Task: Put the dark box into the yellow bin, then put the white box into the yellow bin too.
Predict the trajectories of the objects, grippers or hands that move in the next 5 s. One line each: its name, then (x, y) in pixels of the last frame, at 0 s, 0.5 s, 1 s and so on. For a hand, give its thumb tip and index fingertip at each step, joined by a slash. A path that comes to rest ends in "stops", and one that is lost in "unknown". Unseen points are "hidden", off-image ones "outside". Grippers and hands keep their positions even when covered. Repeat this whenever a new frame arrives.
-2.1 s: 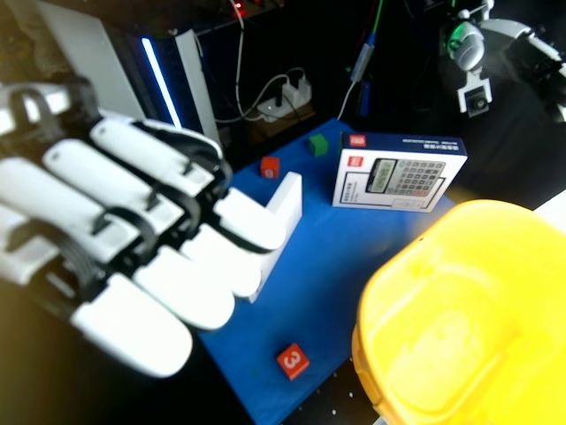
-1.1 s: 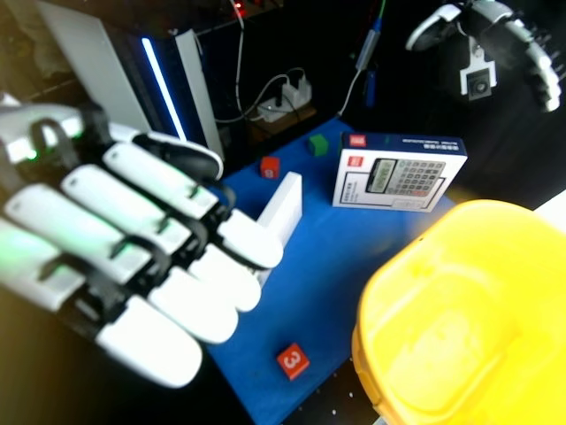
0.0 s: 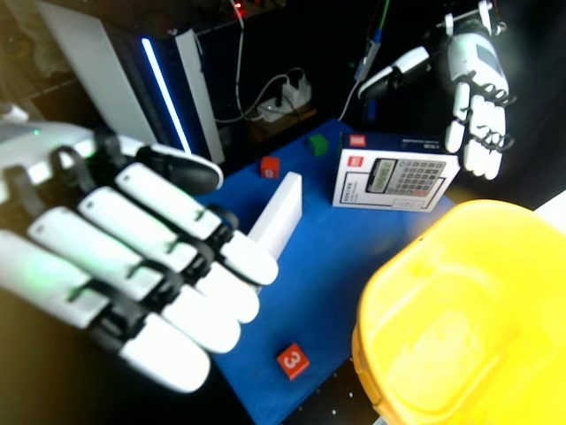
dark blue and white calculator box: (398, 172) (398, 172) (399, 172) (398, 172) (397, 171) (396, 164) (396, 151) (396, 138) (428, 112) (471, 96) (497, 127)
left robot hand: (219, 180)/(275, 275) (220, 180)/(275, 278) (220, 180)/(274, 281) (219, 181)/(273, 282) (216, 183)/(268, 285) (215, 184)/(266, 286) (220, 185)/(274, 285) (225, 185)/(281, 284) (241, 183)/(302, 278) (260, 180)/(327, 271) (283, 171)/(358, 249)
right robot hand: (360, 96)/(452, 150) (359, 110)/(443, 166) (358, 124)/(435, 181) (362, 132)/(422, 190) (374, 137)/(402, 185) (387, 133)/(388, 167) (390, 117)/(391, 152) (393, 101)/(395, 136) (417, 75)/(436, 103) (456, 60)/(493, 77) (486, 86)/(531, 104)

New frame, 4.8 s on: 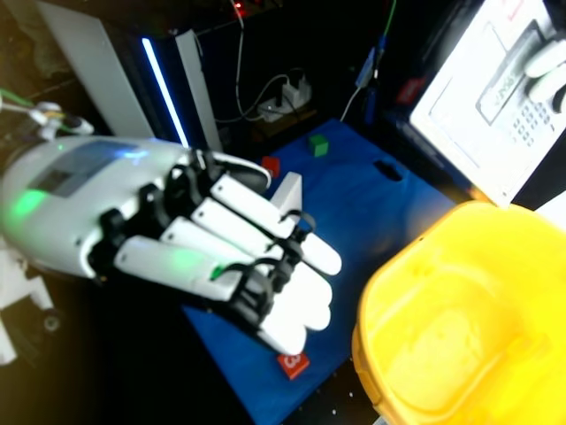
dark blue and white calculator box: (495, 99) (499, 156) (507, 183) (519, 171) (509, 241) (494, 327) (495, 358) stops
left robot hand: (269, 180)/(339, 267) (297, 163)/(378, 230) (310, 155)/(396, 204) (317, 148)/(405, 193) (325, 141)/(413, 180) (311, 141)/(400, 171) (282, 148)/(368, 164) (268, 167)/(351, 184) (256, 188)/(336, 207) (251, 209)/(325, 229) (249, 218)/(298, 232)
right robot hand: (482, 62)/(527, 71) (490, 110)/(535, 137) (493, 141)/(545, 166) (505, 134)/(561, 145) (495, 149)/(564, 157) (479, 162)/(564, 170) (480, 157)/(564, 164) (457, 157)/(560, 160) (432, 156)/(554, 155) (417, 142)/(542, 135) (416, 135)/(544, 128)

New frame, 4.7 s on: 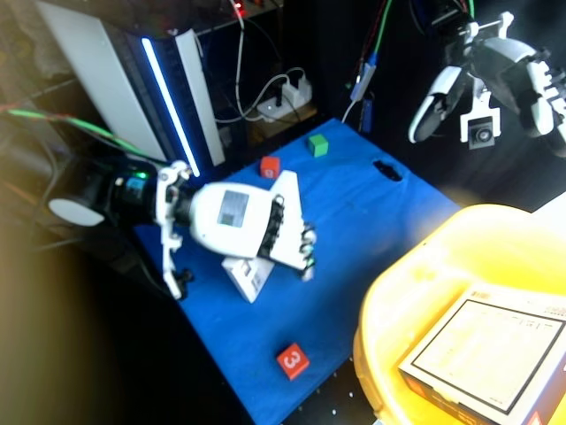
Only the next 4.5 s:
slim white box: (264, 235) (264, 240) (282, 223) (305, 212) (327, 201) (352, 224) (369, 250) (394, 292) (451, 319) (438, 314)
left robot hand: (249, 214)/(311, 233) (249, 220)/(292, 232) (265, 197)/(314, 208) (281, 186)/(344, 180) (297, 175)/(374, 152) (316, 187)/(407, 167) (327, 202)/(429, 189) (354, 235)/(460, 226) (420, 266)/(557, 252) (416, 252)/(564, 205)
right robot hand: (413, 141)/(539, 133) (417, 132)/(547, 127) (425, 128)/(554, 119) (420, 119)/(558, 120) (415, 110)/(562, 122) (406, 96)/(540, 96) (391, 80)/(506, 62) (347, 42)/(451, 13) (334, 42)/(433, 11) (334, 42)/(432, 11)

